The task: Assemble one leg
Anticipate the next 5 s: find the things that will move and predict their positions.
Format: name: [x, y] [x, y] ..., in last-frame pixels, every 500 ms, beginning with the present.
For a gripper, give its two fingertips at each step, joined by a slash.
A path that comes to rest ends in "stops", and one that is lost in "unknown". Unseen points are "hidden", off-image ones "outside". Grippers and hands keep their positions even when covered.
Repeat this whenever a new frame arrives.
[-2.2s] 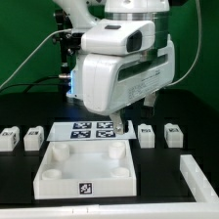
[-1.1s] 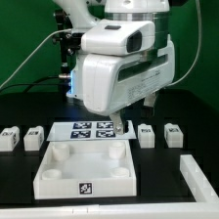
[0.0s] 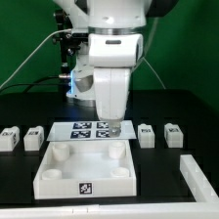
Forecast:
white square tabletop: [87, 170] [87, 170] [87, 170] [87, 170] [88, 170] [89, 170] [90, 172] [98, 177] [125, 183] [139, 185] [144, 186]
gripper: [113, 134]/[114, 119] [113, 135]/[105, 121] [96, 141]/[92, 126] [89, 153]/[87, 136] [87, 150]/[86, 141] [86, 146]/[86, 145] [86, 146]/[86, 145] [94, 151]/[94, 150] [120, 158]/[119, 156] [134, 160]/[133, 158] [133, 160]/[133, 157]

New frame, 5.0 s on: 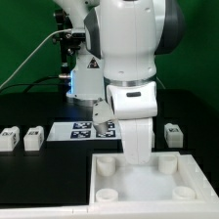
gripper: [133, 160]/[133, 157] [134, 169]/[130, 150] [134, 169]/[130, 150] [133, 158]/[132, 140] [145, 144]/[161, 130] [152, 138]/[181, 130] [163, 133]/[195, 129] [162, 127]/[194, 125] [162, 131]/[192, 128] [163, 129]/[192, 127] [164, 133]/[193, 131]

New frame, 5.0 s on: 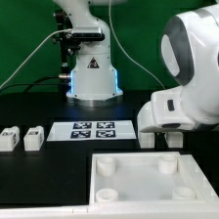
white table leg: [174, 136] [175, 136] [177, 135] [177, 135] [176, 128] [175, 114] [174, 102] [175, 96] [166, 90] [158, 84] [166, 97]
gripper: [164, 133]/[193, 131] [167, 133]/[189, 132] [172, 133]/[184, 133] [172, 133]/[184, 133] [172, 132]/[184, 132] [168, 108]/[182, 107] [168, 102]/[182, 101] [167, 89]/[181, 87] [148, 70]/[164, 69] [148, 75]/[165, 73] [153, 93]/[171, 92]

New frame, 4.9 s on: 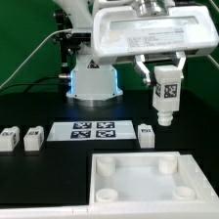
white table leg: [167, 94] [161, 108] [169, 123] [182, 135] [181, 151] [184, 161] [187, 164] [186, 164] [186, 169] stops
gripper: [155, 87]/[173, 86] [150, 98]/[168, 96] [160, 117]/[179, 114] [169, 125]/[188, 122] [168, 143]/[187, 140] [173, 151]/[191, 148] [174, 152]/[193, 149] [173, 153]/[191, 150] [173, 160]/[192, 157] stops

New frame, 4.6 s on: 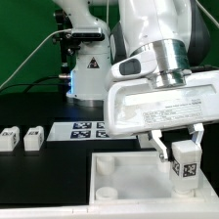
gripper: [173, 160]/[191, 157] [173, 161]/[192, 158] [172, 163]/[193, 159] [161, 165]/[202, 158] [161, 165]/[202, 158] [160, 153]/[201, 145] [167, 149]/[208, 139] [167, 162]/[208, 151] [172, 161]/[204, 153] [173, 160]/[194, 159] [176, 160]/[193, 163]

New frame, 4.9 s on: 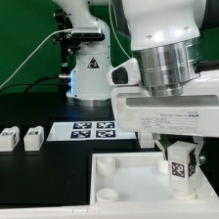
gripper: [175, 161]/[194, 163] [181, 159]/[193, 164] [190, 159]/[196, 166] [175, 156]/[209, 164] [166, 162]/[212, 159] [170, 164]/[206, 158] [174, 162]/[195, 162] [175, 162]/[187, 168] [182, 159]/[185, 170] [183, 156]/[210, 168] [173, 161]/[215, 164]

